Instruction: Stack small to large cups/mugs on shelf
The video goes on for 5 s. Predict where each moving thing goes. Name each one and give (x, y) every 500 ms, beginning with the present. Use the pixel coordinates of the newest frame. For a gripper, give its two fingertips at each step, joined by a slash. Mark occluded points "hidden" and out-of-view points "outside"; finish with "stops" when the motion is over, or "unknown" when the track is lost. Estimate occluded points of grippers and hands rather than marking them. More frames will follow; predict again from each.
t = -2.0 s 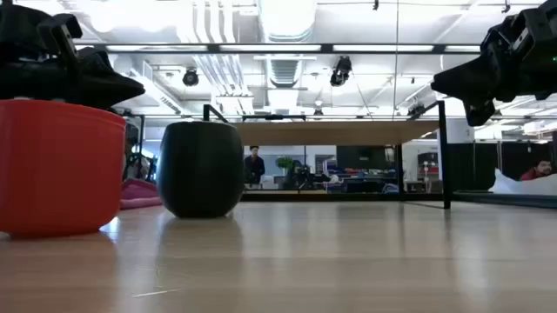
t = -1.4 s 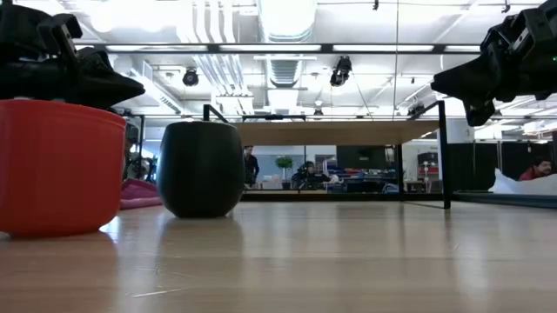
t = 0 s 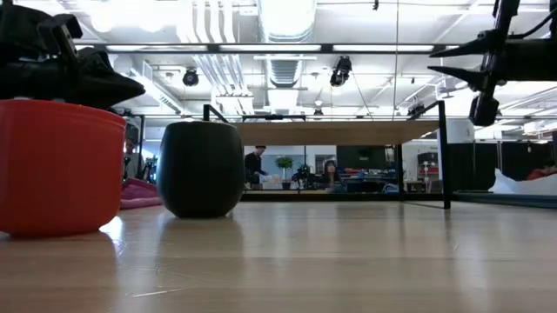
tall black cup: hidden hidden hidden hidden hidden hidden hidden hidden hidden (451, 33) (357, 62)
robot's right gripper: (428, 57)/(427, 64) outside outside outside outside outside outside outside outside (444, 20)/(444, 20) (370, 57)/(370, 57)

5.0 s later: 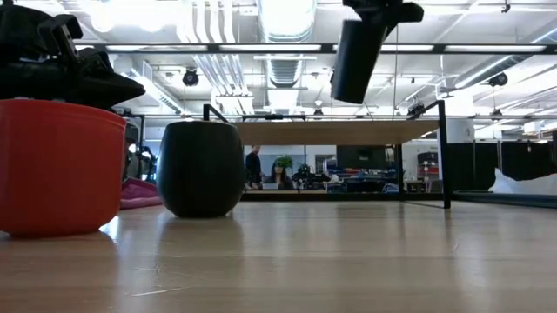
tall black cup: (357, 62) (375, 88) (380, 89) (387, 89) stops
robot's left gripper: (142, 99)/(141, 98) (142, 99)/(141, 98) (142, 99)/(141, 98) (142, 99)/(141, 98) (142, 99)/(141, 98) (149, 39)/(148, 37) outside (158, 60)/(158, 59) (171, 88)/(171, 88) (190, 142)/(190, 142) (177, 149)/(177, 149)
robot's right gripper: (370, 57)/(370, 57) (389, 87)/(389, 87) (391, 86)/(391, 86) (397, 76)/(402, 77) (391, 50)/(398, 54) (385, 44)/(392, 49) (386, 45)/(393, 49) (388, 46)/(396, 50) (391, 46)/(397, 50) (398, 43)/(405, 47) (412, 22)/(419, 28)

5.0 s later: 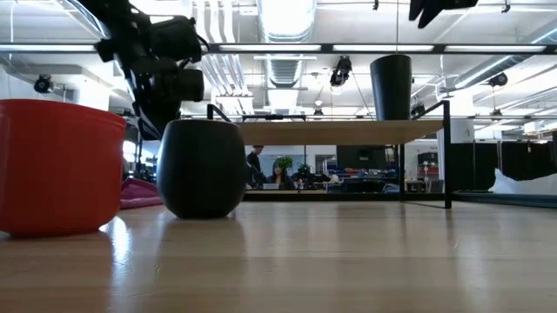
round black mug: (202, 170) (202, 170) (203, 169) (205, 168) (207, 167) (210, 167) (213, 167) (227, 167) (230, 168) stops
robot's left gripper: (177, 149)/(177, 149) (158, 165)/(158, 165) (182, 159)/(182, 159) (155, 171)/(155, 171) (170, 148)/(170, 148) (156, 168)/(156, 168) (168, 162)/(168, 162) (181, 149)/(181, 149) (187, 142)/(187, 142) (179, 145)/(179, 145) (193, 149)/(193, 149)
robot's right gripper: (412, 22)/(419, 28) outside/(423, 4) outside outside/(302, 4) (266, 80)/(277, 87) (263, 101)/(274, 107) (268, 119)/(278, 124) (266, 129)/(277, 134) (273, 141)/(283, 145) (275, 102)/(291, 110) (274, 108)/(293, 116)

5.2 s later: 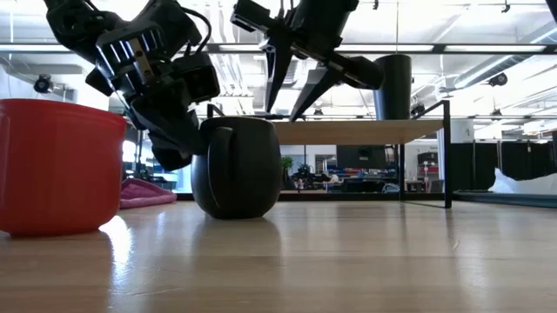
round black mug: (236, 168) (236, 168) (239, 167) (250, 145) (265, 108) (280, 71) (296, 79) (295, 92) (297, 97) stops
robot's left gripper: (194, 150)/(194, 150) (164, 127)/(164, 127) (156, 98)/(156, 98) (150, 111)/(150, 111) (151, 113)/(151, 113) (158, 117)/(158, 117) (189, 65)/(189, 65) (192, 65)/(192, 65) (233, 56)/(233, 56) (269, 90)/(269, 90) (262, 97)/(262, 97)
robot's right gripper: (271, 111)/(290, 120) (270, 121)/(289, 129) (266, 138)/(284, 145) (266, 151)/(278, 155) (286, 123)/(287, 124) (310, 52)/(311, 52) (319, 74)/(320, 74) (314, 92)/(314, 92) (314, 97)/(315, 97) (310, 96)/(313, 96) (302, 86)/(309, 88)

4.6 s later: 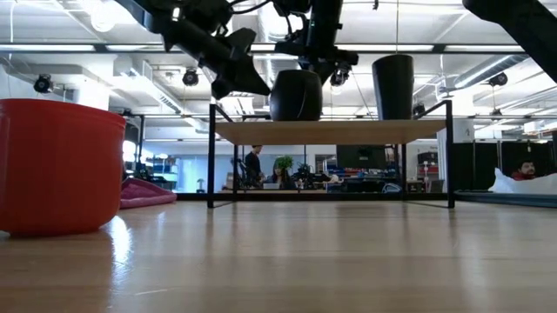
round black mug: (296, 97) (298, 97) (303, 97) (317, 98) (323, 98) stops
robot's left gripper: (268, 92)/(268, 92) (264, 98)/(264, 98) (273, 103)/(273, 103) (294, 95)/(294, 95) (291, 102)/(291, 102) (287, 107)/(287, 107) (292, 107)/(292, 107) stops
robot's right gripper: (308, 95)/(311, 95) (302, 84)/(310, 86) (314, 64)/(323, 66) (331, 63)/(339, 64) (349, 83)/(350, 83) (331, 115)/(331, 115) (337, 112)/(337, 112) (340, 106)/(340, 106) (338, 102)/(338, 102) (338, 103)/(338, 103) (330, 103)/(331, 103)

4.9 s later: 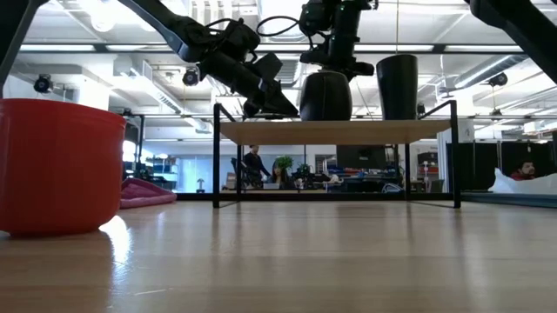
large red mug: (56, 168) (56, 168) (56, 168) (56, 168) (56, 168) (56, 168) (56, 168) (56, 168) (58, 167) (65, 167) (70, 170)
robot's left gripper: (295, 112)/(295, 112) (299, 115)/(299, 115) (302, 114)/(302, 114) (281, 95)/(281, 95) (171, 83)/(170, 82) (107, 76)/(105, 67) (111, 90)/(104, 81) (90, 101)/(80, 90) (92, 149)/(85, 144) (112, 119)/(111, 117) (118, 119)/(113, 115)
robot's right gripper: (331, 103)/(331, 103) (328, 104)/(328, 104) (331, 104)/(331, 104) (324, 96)/(324, 96) (323, 70)/(331, 72) (343, 45)/(354, 48) (356, 0)/(367, 8) outside stops

